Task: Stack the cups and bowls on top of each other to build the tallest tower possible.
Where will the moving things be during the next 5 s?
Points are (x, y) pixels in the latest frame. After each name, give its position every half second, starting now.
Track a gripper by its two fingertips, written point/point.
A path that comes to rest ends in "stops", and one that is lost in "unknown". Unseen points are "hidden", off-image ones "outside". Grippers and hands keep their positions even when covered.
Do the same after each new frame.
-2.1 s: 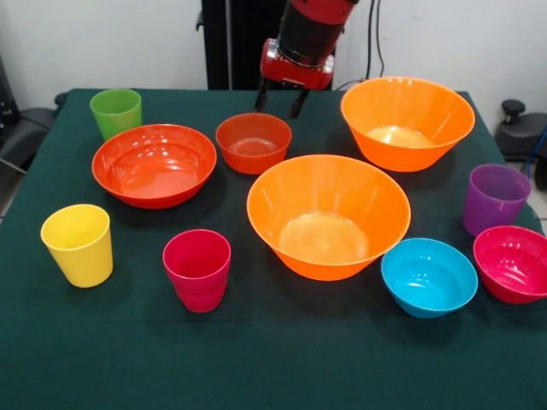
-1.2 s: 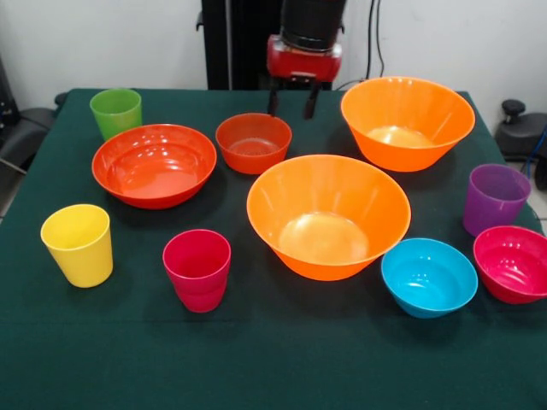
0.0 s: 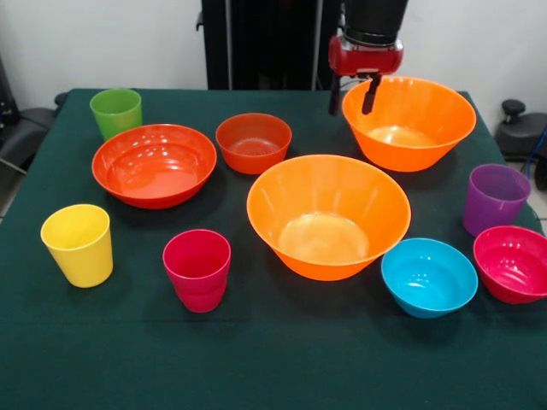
small blue bowl: (429, 278) (429, 278) (429, 278) (429, 278) (429, 278) (429, 278) (430, 278) (433, 281) (444, 291) (454, 300) (456, 302)
large orange bowl: (328, 217) (328, 217) (328, 217) (328, 217) (328, 217) (328, 217) (329, 217) (332, 220) (340, 222) (349, 222) (350, 226)
gripper: (365, 113)/(341, 114) (361, 115)/(337, 116) (369, 116)/(345, 117) (387, 113)/(360, 115) (396, 110)/(368, 110) (404, 151)/(373, 148) (432, 221)/(399, 215) (431, 258)/(397, 250) (429, 279)/(394, 270) (431, 299)/(395, 289) (432, 294)/(396, 284)

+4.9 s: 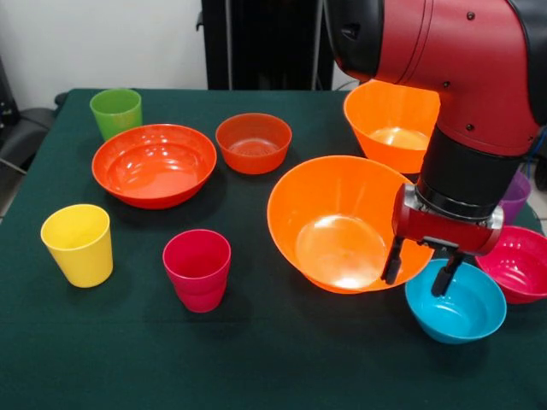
gripper: (432, 295)/(395, 285) (443, 272)/(405, 261) (463, 257)/(420, 246) (458, 292)/(414, 281) (434, 319)/(395, 309) (440, 325)/(403, 317) (442, 329)/(405, 322) (444, 330)/(407, 323) (436, 330)/(400, 323) (427, 327)/(391, 321) (427, 316)/(393, 311)

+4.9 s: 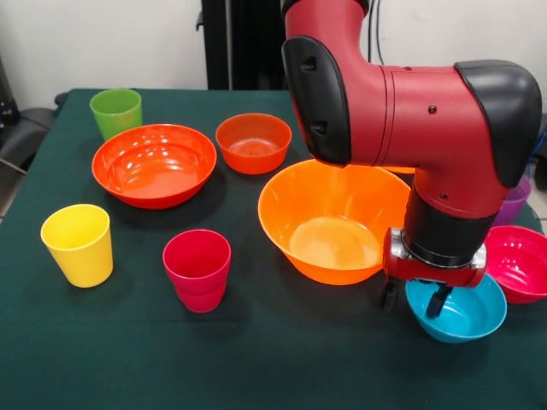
small blue bowl: (456, 302) (456, 302) (456, 302) (456, 302) (453, 299) (472, 304) (463, 292) (453, 274) (469, 230) (453, 177) (403, 149)
gripper: (426, 318)/(392, 313) (428, 312)/(394, 307) (433, 309)/(399, 304) (440, 304)/(406, 300) (437, 303)/(403, 299) (434, 305)/(417, 303) (428, 303)/(428, 303) (413, 273)/(413, 273) (428, 235)/(428, 235) (414, 183)/(414, 183) (362, 148)/(362, 148)

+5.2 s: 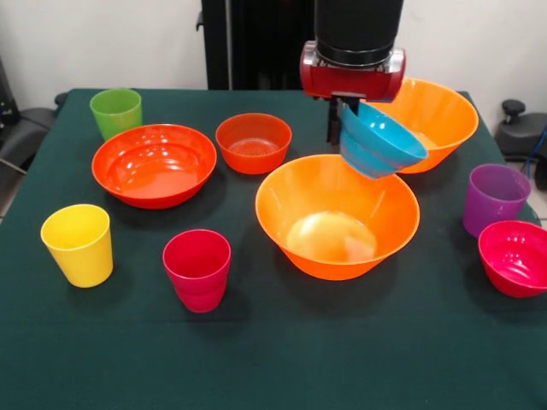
small blue bowl: (380, 140) (362, 149) (362, 170) (363, 190) (360, 198) (360, 215) (352, 233) (340, 243) stops
large orange bowl: (337, 217) (337, 217) (337, 217) (337, 217) (351, 207) (351, 216) (344, 222) (338, 224) stops
gripper: (347, 146)/(347, 146) (329, 154)/(329, 154) (329, 176)/(329, 176) (331, 195)/(331, 195) (329, 203)/(329, 203) (326, 223)/(326, 223) (326, 246)/(326, 246) (329, 263)/(297, 259) (324, 237)/(292, 233) (335, 210)/(299, 206) (352, 201)/(313, 198)

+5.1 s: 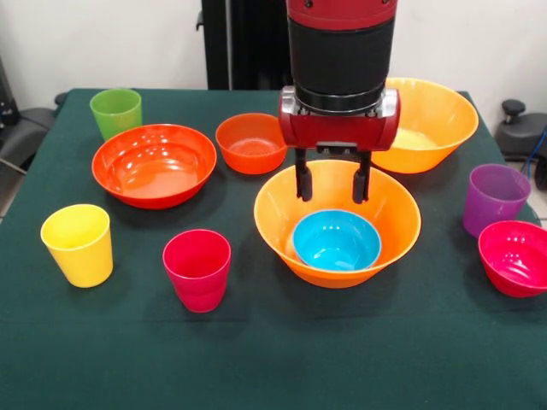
pink cup: (197, 270) (197, 270) (197, 270) (197, 270) (197, 270) (197, 270) (197, 270) (197, 270) (174, 273) (164, 281) (165, 284)
gripper: (354, 203)/(314, 200) (354, 221)/(311, 219) (343, 236)/(298, 233) (309, 251)/(264, 246) (271, 268)/(227, 261) (256, 278)/(213, 271) (248, 282)/(206, 275) (228, 281)/(191, 274) (205, 280)/(188, 276) (202, 280)/(202, 280) (209, 282)/(209, 282)

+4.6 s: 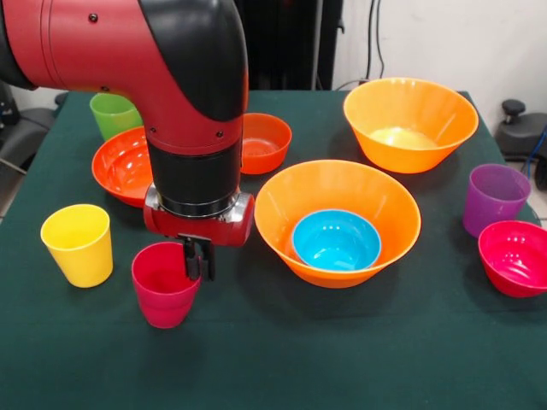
pink cup: (166, 284) (165, 285) (164, 285) (170, 284) (175, 283) (170, 278) (190, 240) (243, 169) (315, 119) (345, 128) (337, 152)
gripper: (203, 280)/(203, 280) (212, 283)/(212, 283) (235, 288)/(200, 282) (235, 288)/(200, 282) (211, 283)/(209, 283) (203, 282)/(203, 282) (219, 243)/(219, 243) (281, 158)/(281, 158) (367, 94)/(367, 94) (399, 114)/(399, 114) (382, 137)/(382, 137)

